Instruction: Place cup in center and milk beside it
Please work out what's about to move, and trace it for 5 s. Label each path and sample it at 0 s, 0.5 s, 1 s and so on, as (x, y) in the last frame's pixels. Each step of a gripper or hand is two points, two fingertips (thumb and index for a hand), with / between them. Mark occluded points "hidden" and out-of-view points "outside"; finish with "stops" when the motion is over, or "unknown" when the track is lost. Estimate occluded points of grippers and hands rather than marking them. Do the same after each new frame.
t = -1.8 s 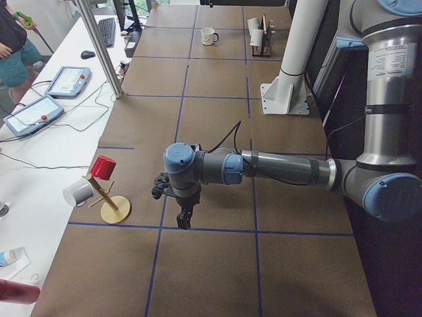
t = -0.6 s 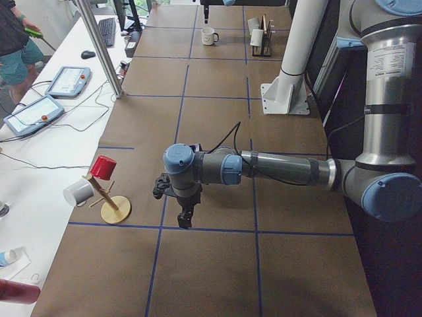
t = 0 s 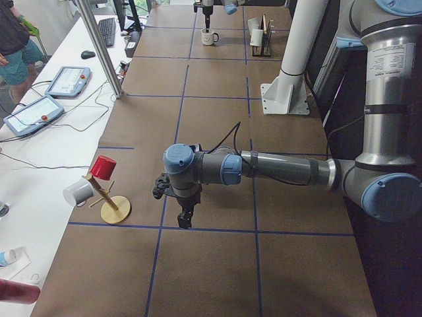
white mug with black handle: (209, 36) (206, 37) (203, 38) (200, 43) (193, 63) (193, 80) (195, 83) (197, 86) stops
human hand on the right: (20, 17)/(21, 22) (22, 19)/(23, 24) (24, 21)/(25, 26) (26, 23)/(28, 27) (30, 21)/(32, 25) (38, 21)/(37, 27) (39, 22)/(40, 28) (39, 23)/(42, 29) (38, 23)/(41, 29) (38, 22)/(40, 28) (35, 22)/(37, 28)
robot's left gripper: (189, 226)/(197, 204) (189, 226)/(197, 204) (189, 226)/(197, 204) (189, 225)/(197, 204) (189, 225)/(197, 203) (189, 224)/(197, 203) (189, 224)/(198, 202) (189, 223)/(198, 202) (187, 222)/(196, 201) (174, 209)/(185, 190) (169, 193)/(180, 174)
robot's right gripper: (206, 34)/(205, 28) (206, 38)/(206, 33) (206, 36)/(206, 36) (196, 40)/(196, 40) (191, 59)/(191, 59) (191, 76)/(191, 76) (195, 83)/(195, 82) (194, 84)/(195, 81) (184, 69)/(187, 63) (181, 41)/(182, 34) (192, 14)/(189, 8)

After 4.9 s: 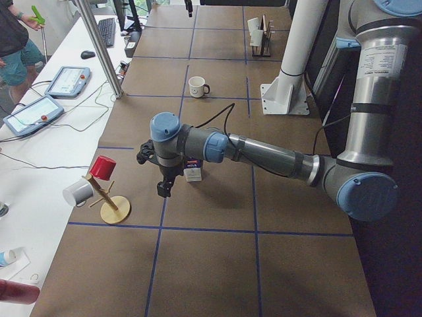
blue and white milk carton: (193, 163) (193, 163) (193, 163) (193, 163) (192, 161) (191, 160) (191, 150) (191, 127) (192, 104) (193, 88) (193, 89)
human hand on the right: (37, 21)/(39, 28) (28, 24)/(30, 30) (18, 26)/(20, 33) (13, 29)/(15, 35) (11, 31)/(14, 38) (10, 34)/(13, 40) (10, 35)/(13, 41) (11, 34)/(14, 40) (12, 33)/(15, 39) (14, 32)/(15, 37) (16, 27)/(15, 34)
robot's left gripper: (169, 195)/(180, 176) (171, 182)/(179, 162) (181, 163)/(185, 145) (191, 156)/(193, 139) (193, 160)/(196, 144) (190, 164)/(193, 149) (186, 151)/(187, 144) (183, 113)/(184, 107) (190, 85)/(190, 80) (192, 85)/(193, 80) (192, 86)/(193, 77)
robot's right gripper: (189, 18)/(186, 11) (209, 4)/outside (219, 4)/outside stops

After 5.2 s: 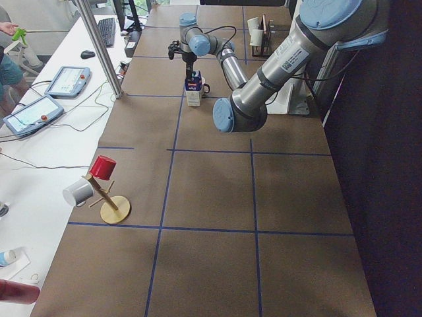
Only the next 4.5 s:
robot's left gripper: (190, 84)/(192, 73) (182, 83)/(185, 72) (171, 120)/(179, 106) (174, 172)/(185, 155) (199, 215)/(206, 194) (202, 229)/(208, 206) (203, 234)/(209, 211) stops

